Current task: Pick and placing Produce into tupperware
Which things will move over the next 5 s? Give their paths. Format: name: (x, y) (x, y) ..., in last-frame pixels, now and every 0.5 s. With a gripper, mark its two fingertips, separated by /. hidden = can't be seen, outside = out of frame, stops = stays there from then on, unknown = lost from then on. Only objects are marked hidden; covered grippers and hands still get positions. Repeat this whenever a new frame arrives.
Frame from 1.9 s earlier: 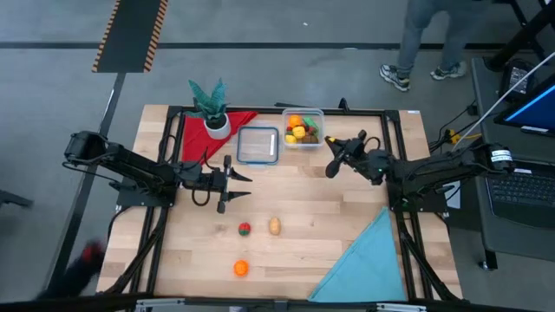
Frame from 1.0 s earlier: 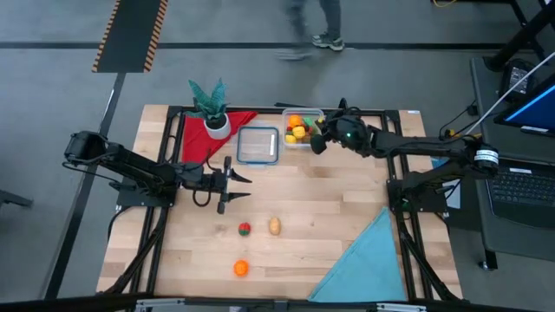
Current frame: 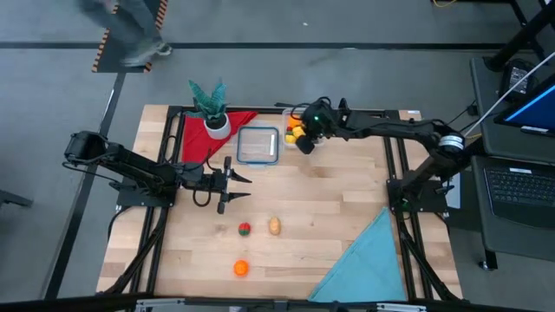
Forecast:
robot's left gripper: (253, 183)/(251, 194) (253, 183)/(251, 194) (253, 183)/(251, 194) (253, 183)/(251, 194) (249, 180)/(249, 191) (240, 187)/(238, 198) (239, 190)/(236, 200) (239, 190)/(237, 200) (239, 187)/(236, 203) (235, 193)/(229, 208) (243, 200)/(236, 213)
robot's right gripper: (303, 128)/(303, 127) (298, 133)/(298, 132) (293, 140)/(295, 137) (296, 138)/(298, 135) (298, 139)/(301, 136) (298, 167)/(300, 162) (300, 174)/(301, 170) stops

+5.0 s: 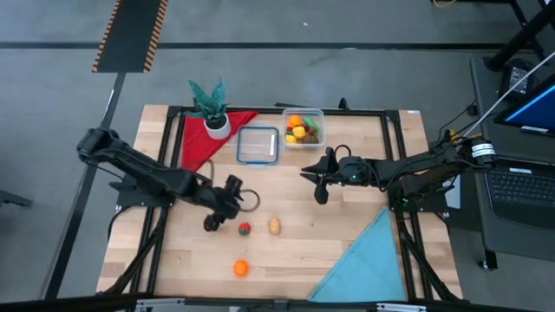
robot's left gripper: (243, 200)/(236, 213) (249, 209)/(241, 221) (249, 213)/(239, 223) (248, 223)/(235, 229) (252, 225)/(239, 229) (253, 226)/(240, 230) (253, 227)/(239, 231) stops

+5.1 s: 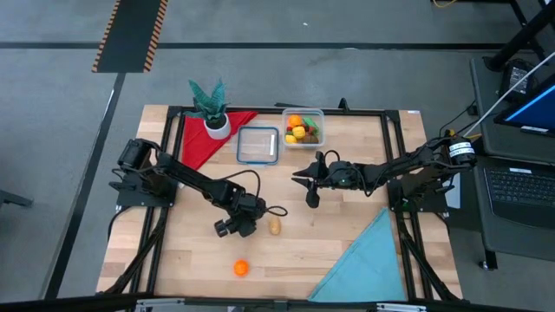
red toy strawberry: hidden hidden (264, 201) (264, 193) (265, 184) (265, 177) (265, 170) (266, 166) stops
robot's left gripper: (252, 226)/(243, 231) (256, 221)/(248, 228) (269, 202)/(262, 211) (276, 189)/(271, 200) (272, 178)/(268, 189) (272, 166)/(269, 177) (271, 159)/(269, 170) stops
robot's right gripper: (292, 179)/(293, 175) (292, 179)/(293, 175) (292, 179)/(293, 175) (292, 179)/(293, 175) (290, 177)/(292, 169) (289, 175)/(294, 156) (289, 178)/(292, 159) (284, 179)/(288, 159) (266, 178)/(271, 158) (261, 179)/(264, 159) (261, 180)/(264, 160)

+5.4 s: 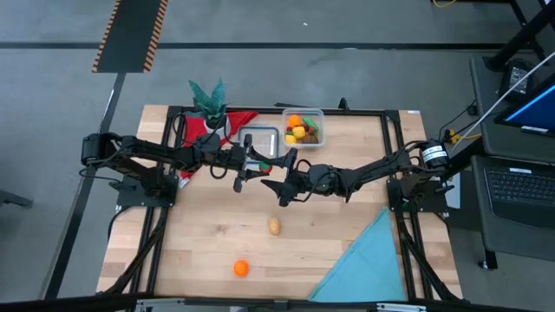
red toy strawberry: (266, 166) (266, 166) (266, 167) (266, 169) (266, 170) (266, 170) (266, 170) (267, 167) (269, 161) (272, 156) (282, 145)
robot's right gripper: (261, 182)/(263, 163) (260, 182)/(262, 163) (260, 178)/(262, 163) (260, 175)/(262, 162) (260, 178)/(262, 165) (260, 178)/(261, 165) (260, 177)/(261, 166) (262, 170)/(264, 160) (265, 163)/(269, 154) (266, 159)/(271, 150) (277, 147)/(283, 139)

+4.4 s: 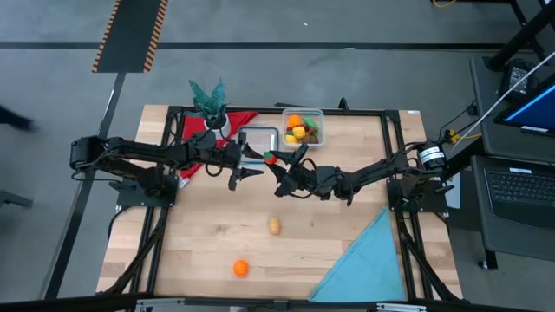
red toy strawberry: (270, 158) (279, 147) (291, 136) (294, 127) (297, 123) (296, 127) (294, 128) (295, 129) hidden hidden hidden
robot's left gripper: (266, 160)/(264, 172) (264, 160)/(261, 172) (258, 162)/(256, 175) (252, 160)/(251, 172) stops
robot's right gripper: (265, 161)/(270, 151) (274, 149)/(280, 141) (287, 138)/(295, 131) (290, 128)/(298, 123) (293, 123)/(302, 118) (291, 129)/(298, 124) (291, 131)/(297, 126) (296, 130)/(303, 125) (297, 134)/(304, 129) stops

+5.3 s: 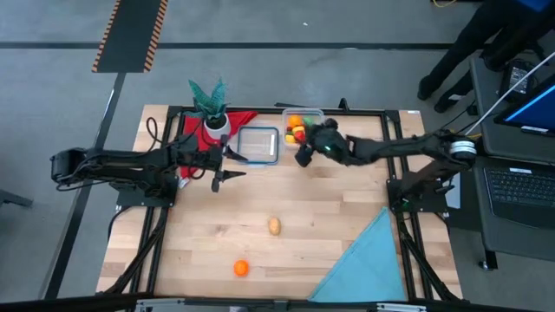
robot's left gripper: (249, 161)/(247, 173) (245, 176)/(241, 189) (243, 189)/(238, 201) (242, 194)/(236, 206) (238, 201)/(231, 212) (226, 206)/(218, 217) (222, 207)/(213, 218) stops
robot's right gripper: (295, 139)/(305, 128) (299, 181)/(304, 168) (300, 207)/(300, 192) (301, 213)/(301, 201) (287, 226)/(291, 211) (261, 240)/(272, 229) (269, 225)/(283, 220) (272, 224)/(286, 219) (268, 227)/(282, 222) stops

